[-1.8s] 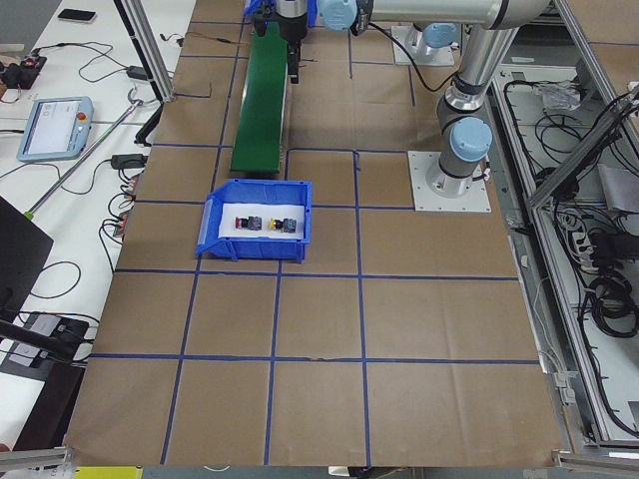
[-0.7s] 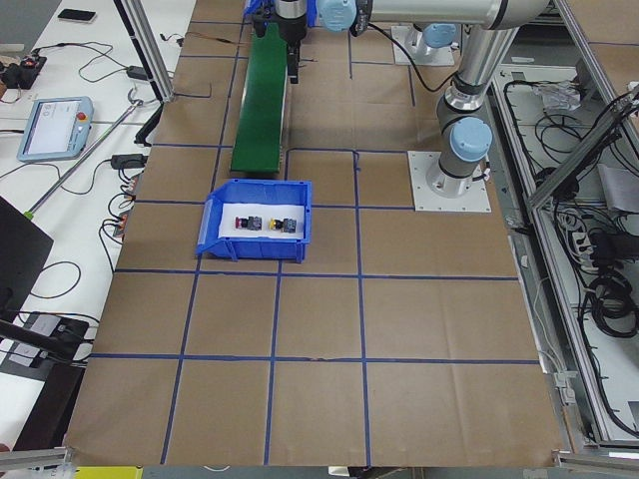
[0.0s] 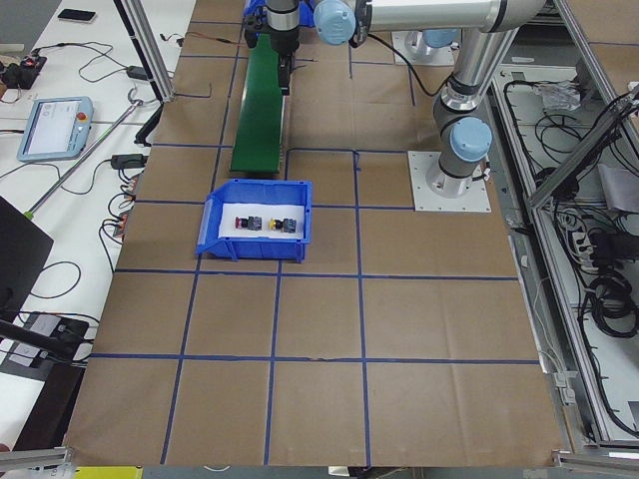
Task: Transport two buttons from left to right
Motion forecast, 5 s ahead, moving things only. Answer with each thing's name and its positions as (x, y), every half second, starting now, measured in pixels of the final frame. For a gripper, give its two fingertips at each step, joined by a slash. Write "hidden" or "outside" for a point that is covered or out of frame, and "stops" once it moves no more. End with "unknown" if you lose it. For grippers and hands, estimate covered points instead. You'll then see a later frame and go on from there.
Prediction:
yellow push button: (284, 225) (284, 225) (284, 225) (284, 225) (284, 225) (284, 225) (284, 225) (284, 225) (284, 225) (280, 216) (272, 199)
robot's left gripper: (285, 96)/(288, 75) (272, 143)/(276, 119) (266, 183)/(271, 157) (270, 200)/(274, 174) (276, 212)/(280, 186) (282, 225)/(285, 199) (283, 230)/(286, 205) (283, 237)/(285, 213) (283, 236)/(285, 216) (281, 229)/(282, 218) (276, 213)/(278, 202)

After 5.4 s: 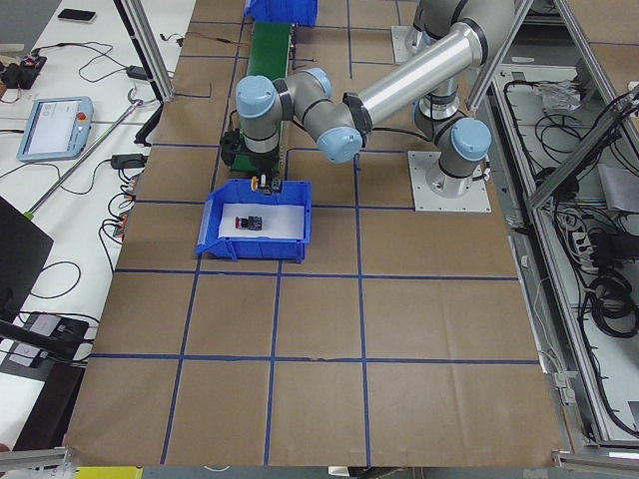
yellow push button: (266, 185) (264, 156) (262, 128) (260, 112) (260, 117) (260, 123) (260, 125) (260, 123) (261, 120) (262, 115) hidden
robot's left gripper: (268, 194)/(269, 182) (260, 157)/(261, 147) (262, 121)/(261, 112) (263, 119)/(263, 110) (259, 128)/(259, 119) (260, 131)/(259, 123) (261, 134)/(260, 122) (256, 127)/(254, 107) (251, 109)/(250, 89) (243, 121)/(243, 99) (236, 161)/(241, 137)

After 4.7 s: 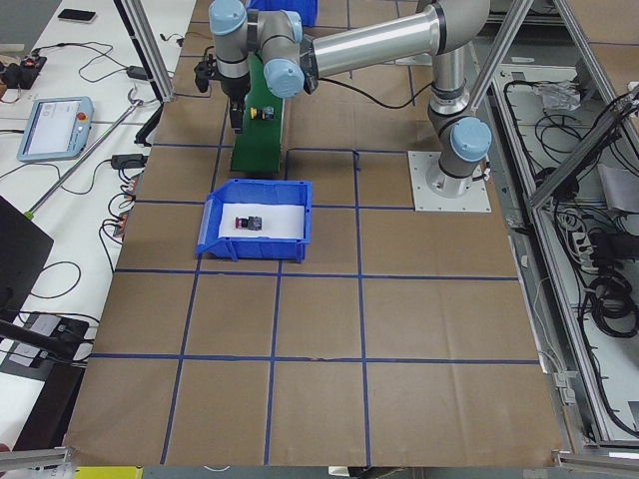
yellow push button: (263, 113) hidden hidden hidden (264, 95) (265, 90) (266, 86) (266, 82) (267, 78) (267, 74) hidden
red push button: (249, 223) (249, 223) (249, 223) (249, 223) (249, 223) (249, 223) (248, 223) (247, 224) (246, 223) (247, 208) (245, 187)
robot's left gripper: (239, 132)/(242, 110) (237, 176)/(242, 151) (241, 203)/(248, 177) (240, 212)/(246, 186) (237, 222)/(243, 197) (240, 231)/(246, 207) (241, 234)/(247, 210) (242, 234)/(247, 213) (240, 228)/(242, 219) (239, 212)/(242, 203) (239, 196)/(241, 187)

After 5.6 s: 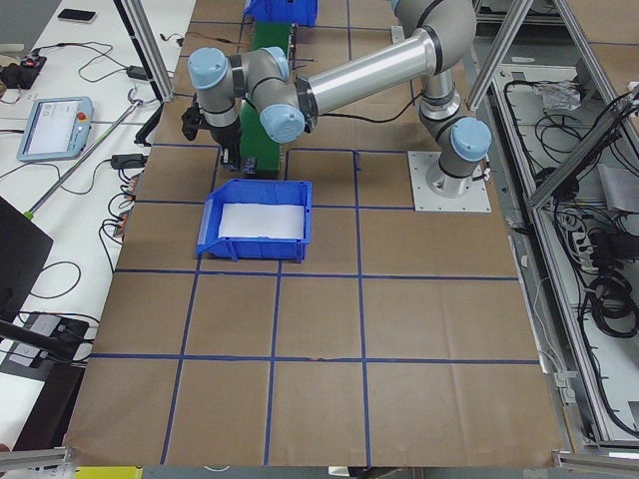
red push button: (243, 164) (249, 138) (256, 121) (261, 132) (263, 134) (263, 134) (263, 132) (264, 127) (264, 123) (265, 118) (266, 113)
robot's left gripper: (236, 171)/(238, 162) (241, 135)/(242, 128) (251, 126)/(251, 119) (256, 138)/(256, 131) (258, 142)/(258, 135) (255, 144)/(255, 129) (248, 134)/(248, 114) (249, 114)/(250, 93) (270, 91)/(271, 70) (282, 83)/(283, 62) (285, 85)/(286, 65)
robot's right gripper: (290, 3)/outside (286, 16)/(286, 3) (277, 25)/(277, 12) (276, 38)/(277, 26) (272, 41)/(273, 29) (271, 49)/(272, 37) (273, 53)/(273, 43) (268, 34)/(269, 29) outside outside outside

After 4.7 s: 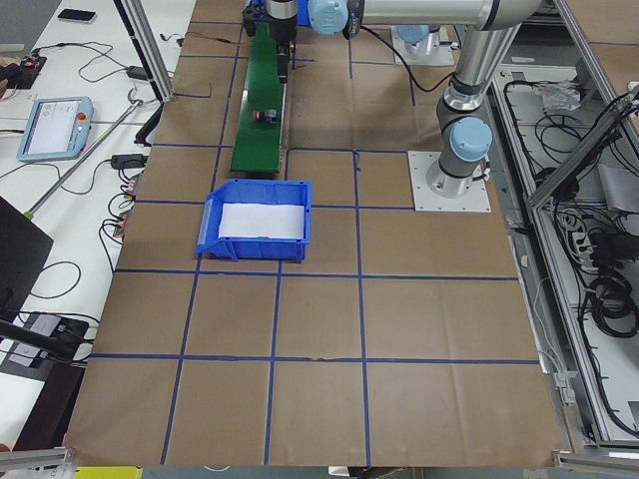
red push button: (266, 116) (266, 111) (266, 107) (267, 102) (267, 98) (267, 93) (268, 89) (269, 85) (269, 82) (270, 78) (270, 73)
robot's right gripper: outside outside (300, 9)/(298, 5) (300, 9)/(298, 1) outside outside outside outside outside stops

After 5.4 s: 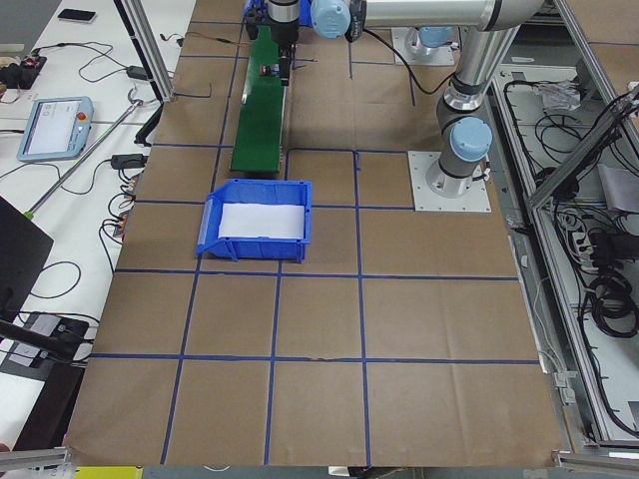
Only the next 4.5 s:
red push button: (271, 70) (271, 66) (272, 62) (272, 59) (273, 55) (273, 52) (274, 48) hidden hidden hidden
robot's right gripper: outside outside outside (281, 11)/outside (272, 31)/(272, 19) (272, 38)/(272, 26) (274, 46)/(275, 35) (276, 51)/(276, 40) (277, 38)/(277, 31) outside

